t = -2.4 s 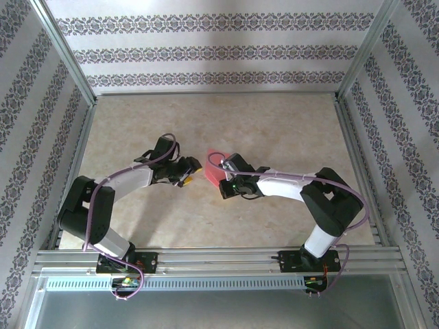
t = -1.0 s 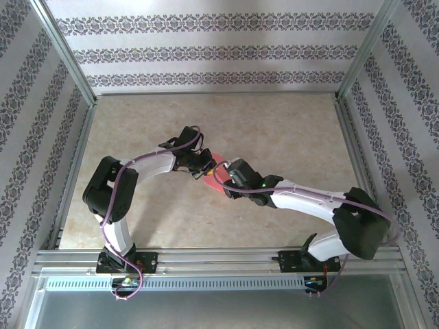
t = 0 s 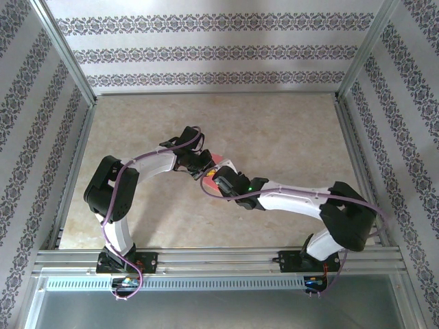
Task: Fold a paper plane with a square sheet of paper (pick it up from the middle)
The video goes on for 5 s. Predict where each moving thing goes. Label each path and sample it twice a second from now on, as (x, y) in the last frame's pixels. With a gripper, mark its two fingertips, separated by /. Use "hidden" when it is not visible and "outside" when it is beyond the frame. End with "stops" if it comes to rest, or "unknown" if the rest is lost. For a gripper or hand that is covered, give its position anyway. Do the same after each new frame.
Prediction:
robot's left gripper: (215, 171)/(216, 171) (215, 171)/(216, 171) (215, 171)/(216, 171) (212, 173)/(217, 168) (185, 164)/(193, 154) (183, 178)/(189, 172) (203, 180)/(207, 177) (210, 183)/(213, 180) (209, 186)/(215, 181) stops
robot's right gripper: (226, 184)/(235, 179) (224, 189)/(232, 184) (225, 188)/(229, 185) (227, 187)/(228, 186) (221, 192)/(222, 191) (219, 193)/(220, 193) (220, 192)/(221, 192) (219, 193)/(220, 192) (218, 193)/(220, 192) (218, 190)/(224, 188) (219, 193)/(225, 192)

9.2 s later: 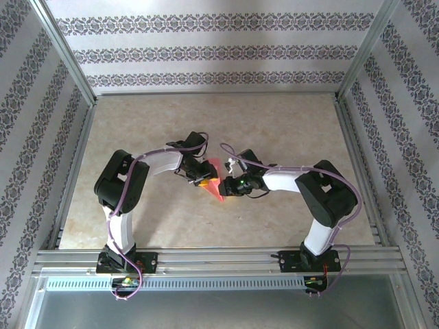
robot's right gripper: (219, 192)/(224, 192) (225, 184)/(228, 185) (220, 188)/(224, 188) (219, 189)/(222, 189) (219, 189)/(221, 189) (219, 190)/(221, 190) (218, 189)/(221, 189) (217, 186)/(220, 187) (215, 187)/(218, 188) stops

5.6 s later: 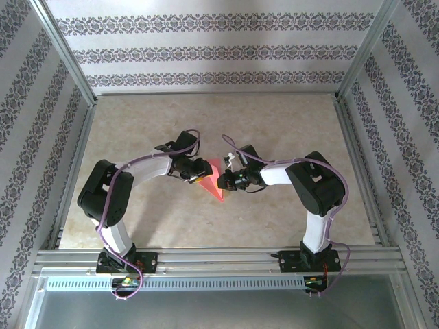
robot's left gripper: (203, 178)/(210, 175) (212, 174)/(215, 172) (213, 177)/(216, 175) (214, 178)/(217, 177) (214, 178)/(217, 176) (214, 178)/(217, 176) (214, 178)/(217, 176) (215, 173)/(219, 171) (214, 178)/(218, 175) stops
robot's right gripper: (217, 186)/(217, 186) (217, 186)/(217, 186) (217, 186)/(218, 186) (216, 186)/(218, 186) (216, 186)/(218, 186) (219, 188)/(221, 189) (221, 191)/(222, 192) (221, 192)/(222, 192) (220, 191)/(222, 192) (221, 192)/(223, 193) (221, 197)/(223, 198)

